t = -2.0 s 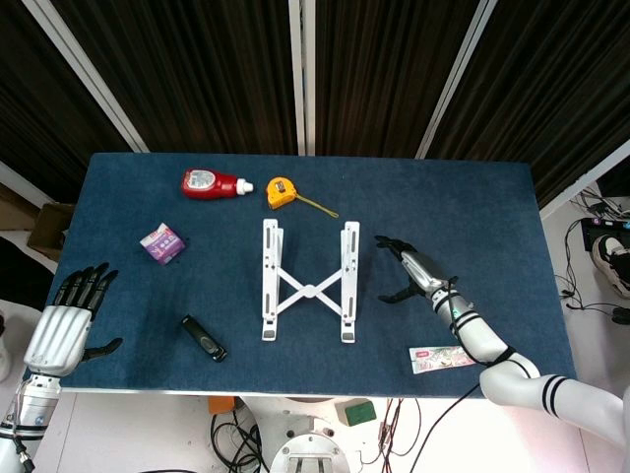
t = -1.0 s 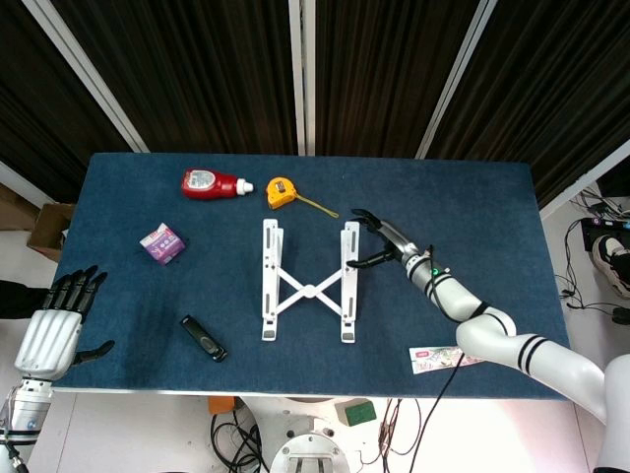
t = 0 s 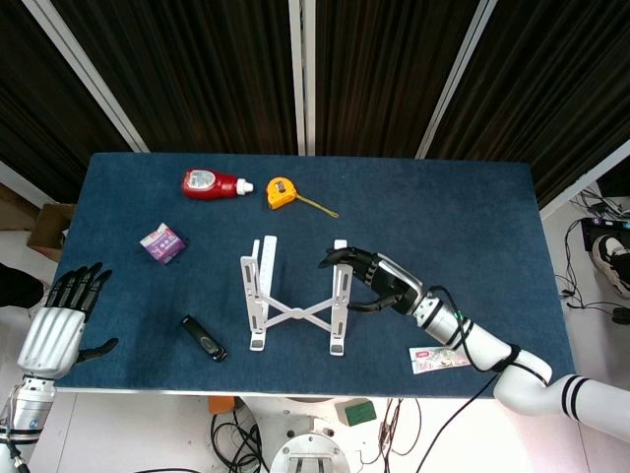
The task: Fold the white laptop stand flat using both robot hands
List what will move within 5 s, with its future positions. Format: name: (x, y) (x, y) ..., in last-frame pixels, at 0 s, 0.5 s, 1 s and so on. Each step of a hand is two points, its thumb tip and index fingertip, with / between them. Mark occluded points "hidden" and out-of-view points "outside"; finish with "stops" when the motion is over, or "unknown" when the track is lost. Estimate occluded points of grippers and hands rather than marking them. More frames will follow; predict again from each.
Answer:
white laptop stand: (297, 296) (287, 307) (283, 312) stops
left robot hand: (117, 340)/(111, 270) (116, 342)/(108, 273) (118, 345)/(111, 276) (119, 346)/(113, 277) (123, 346)/(118, 277) (125, 346)/(122, 278) (136, 343)/(132, 275) (187, 337)/(184, 259) (228, 352)/(240, 275) (246, 358)/(258, 298) (238, 371)/(249, 322)
right robot hand: (348, 306)/(319, 266) (345, 370)/(303, 326) (331, 400)/(288, 359) (329, 402)/(289, 359) (335, 375)/(304, 335) (335, 366)/(305, 342) (340, 373)/(312, 346) (380, 358)/(359, 320) (383, 358)/(364, 321) stops

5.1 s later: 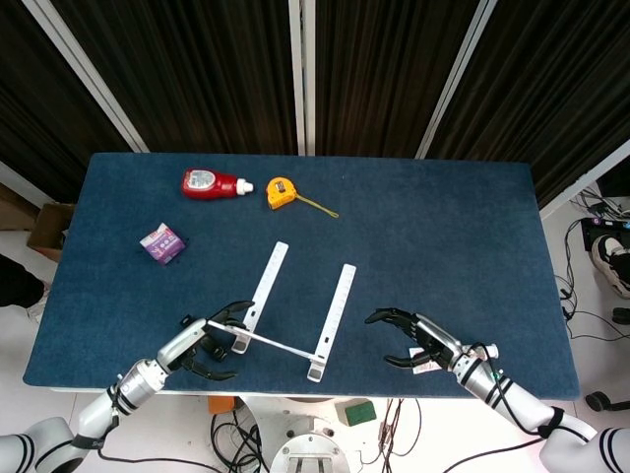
white laptop stand: (285, 316) (282, 318) (282, 318) (285, 314) (289, 312) (289, 312) (289, 312) (290, 312) (293, 311) (304, 311) (305, 311)
left robot hand: (236, 373)/(247, 327) (235, 381)/(246, 334) (207, 359)/(213, 289) (184, 349)/(185, 280) (186, 322)/(194, 260) (225, 291)/(254, 240) (239, 283)/(274, 236) (244, 286)/(277, 236) (253, 292)/(286, 243) (270, 300)/(299, 251) (248, 292)/(265, 234)
right robot hand: (384, 358)/(365, 321) (381, 361)/(362, 321) (320, 390)/(303, 318) (310, 336)/(317, 266) (371, 296)/(394, 235) (358, 330)/(363, 309) (343, 341)/(340, 326) (338, 338)/(328, 318) (334, 335)/(321, 315) (330, 334)/(316, 310) (327, 335)/(299, 305)

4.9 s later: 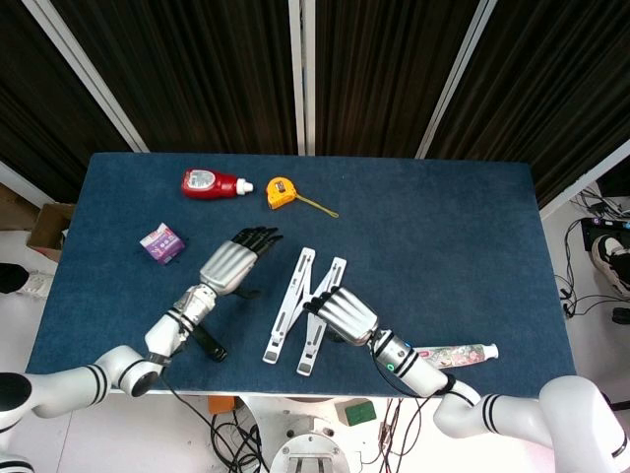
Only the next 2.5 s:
white laptop stand: (305, 311) (305, 311) (305, 311) (309, 305) (315, 300) (315, 300)
left robot hand: (261, 293)/(282, 236) (195, 290)/(196, 225) (181, 298)/(177, 232) (165, 297)/(160, 231) (117, 304)/(107, 238) (74, 319)/(54, 251)
right robot hand: (328, 336)/(304, 306) (323, 330)/(277, 301) (315, 326)/(273, 304) (323, 319)/(286, 293) (394, 308)/(368, 261) (479, 303)/(480, 237)

